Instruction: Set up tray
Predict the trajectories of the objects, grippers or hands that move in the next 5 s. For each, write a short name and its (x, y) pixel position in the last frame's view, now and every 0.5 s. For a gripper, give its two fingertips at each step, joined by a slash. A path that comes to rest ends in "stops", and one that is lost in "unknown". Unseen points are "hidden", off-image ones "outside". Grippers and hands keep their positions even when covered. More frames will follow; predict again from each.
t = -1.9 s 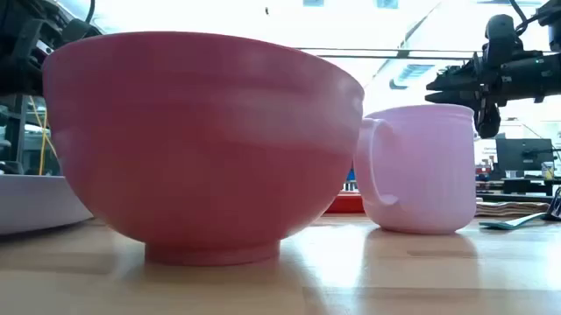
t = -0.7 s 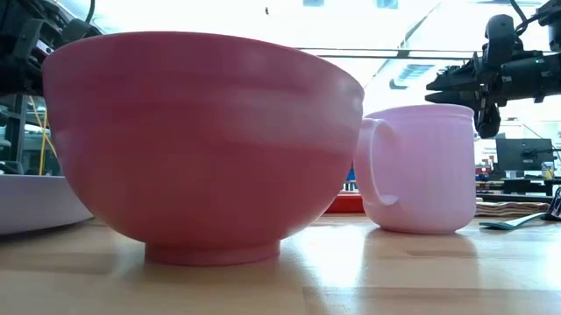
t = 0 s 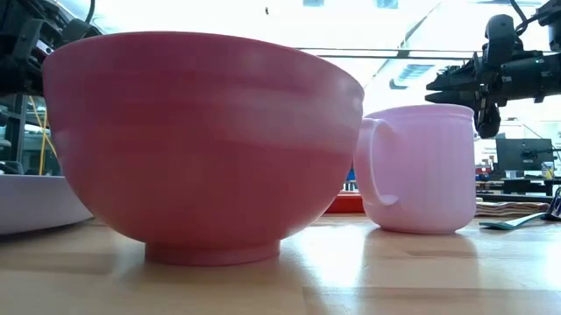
robot's right gripper: (424, 91)/(425, 98) (424, 91)/(425, 98) (424, 89)/(424, 96) (431, 56)/(428, 65) (419, 31)/(417, 39) (420, 6)/(413, 17) (426, 23)/(417, 36) (422, 77)/(414, 88) (419, 106)/(412, 114) (419, 105)/(414, 113) (419, 101)/(413, 109)

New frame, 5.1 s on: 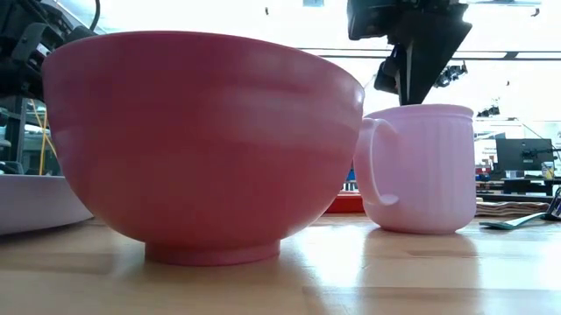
light pink mug: (416, 169) (437, 167) (439, 167) (437, 168) (432, 155) (392, 110) (345, 69) (308, 61) (267, 61) (250, 64) hidden
robot's left gripper: (146, 99)/(136, 89) (146, 99)/(136, 89) (146, 99)/(136, 89) (146, 99)/(136, 89) (146, 99)/(136, 89) (146, 99)/(136, 89) (146, 99)/(137, 88) (154, 65)/(146, 53) (156, 55)/(148, 42) (157, 53)/(150, 41) (164, 57)/(159, 44)
robot's right gripper: (418, 102)/(412, 110) (417, 130)/(412, 136) (417, 132)/(412, 138) (420, 153)/(414, 157) (416, 155)/(416, 156) (373, 111)/(373, 111) (343, 73)/(343, 73) (321, 68)/(321, 68) (281, 63)/(281, 63) (273, 63)/(273, 63) (251, 92)/(251, 92)

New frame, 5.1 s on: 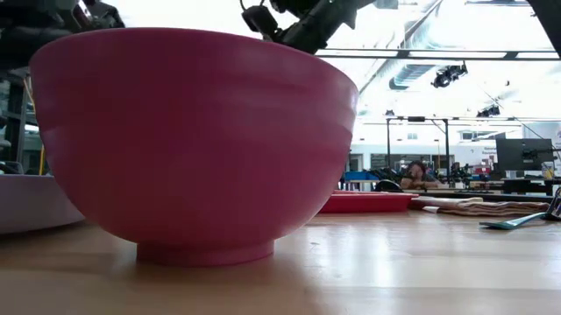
robot's left gripper: (167, 61)/(163, 48) (197, 74)/(195, 63) (222, 91)/(221, 83) (223, 103)/(224, 96) (225, 100)/(227, 92) (229, 94)/(230, 86) (229, 94)/(230, 88) (228, 95)/(230, 90) (227, 97)/(228, 95) (225, 100)/(226, 98) (213, 117)/(214, 116)
robot's right gripper: (252, 94)/(252, 94) (268, 108)/(268, 108) (281, 117)/(281, 117) (287, 120)/(287, 120) (286, 120)/(286, 120) (277, 119)/(277, 119) (276, 118)/(276, 118) (273, 116)/(273, 116) (273, 117)/(273, 117) (271, 115)/(271, 115) (264, 109)/(269, 113)

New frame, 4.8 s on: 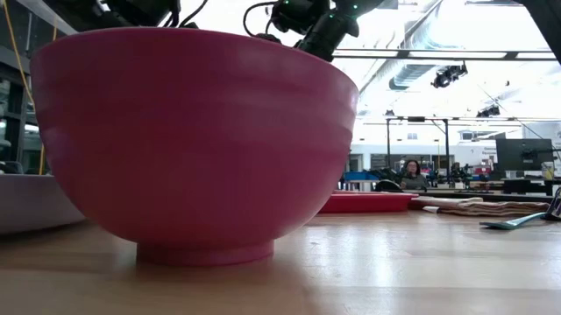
robot's left gripper: (221, 107)/(222, 105) (211, 120)/(211, 120) (210, 120)/(211, 119) (193, 119)/(194, 119) (160, 129)/(161, 129) (146, 133)/(147, 133) (140, 141)/(145, 139) (137, 145)/(142, 143) (143, 142)/(145, 141) (147, 153)/(152, 151) (140, 163)/(145, 161)
robot's right gripper: (267, 112)/(270, 114) (259, 105)/(265, 111) (258, 104)/(263, 110) (259, 105)/(265, 111) (266, 110)/(271, 115) (266, 111)/(271, 116) (260, 107)/(265, 111) (257, 104)/(262, 109) stops

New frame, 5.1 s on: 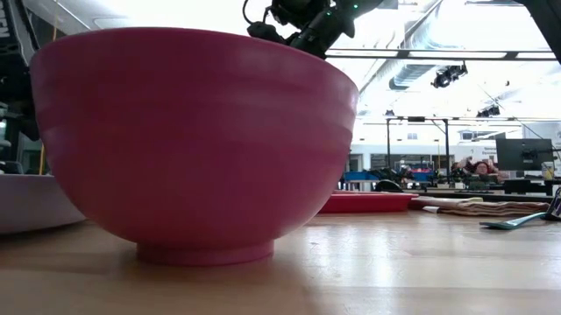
robot's left gripper: (139, 163)/(145, 161) (138, 161)/(143, 159) (142, 163)/(147, 161) (141, 174)/(146, 172) (139, 176)/(144, 175) (140, 177)/(145, 176) (140, 177)/(145, 176) (135, 179)/(151, 175) (135, 177)/(153, 174) (131, 172)/(149, 172) (123, 164)/(140, 162)

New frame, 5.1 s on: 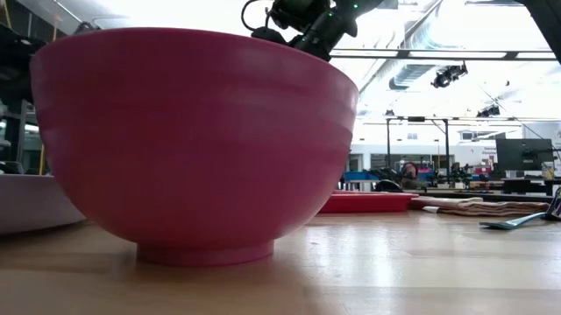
robot's left gripper: (127, 162)/(144, 158) (157, 129)/(164, 116) (155, 104)/(154, 80) (153, 101)/(151, 76) (159, 83)/(154, 58) (167, 73)/(164, 48) (170, 52)/(163, 25) (135, 39)/(123, 2) (46, 95)/(40, 70) (45, 119)/(39, 102) (45, 118)/(38, 102)
robot's right gripper: (262, 108)/(266, 112) (284, 121)/(288, 124) (299, 120)/(302, 122) (336, 87)/(338, 90) (382, 76)/(384, 81) (414, 75)/(414, 82) (434, 59)/(432, 67) (437, 64)/(434, 73) (438, 64)/(434, 72) (444, 61)/(440, 69) (442, 71)/(439, 78)

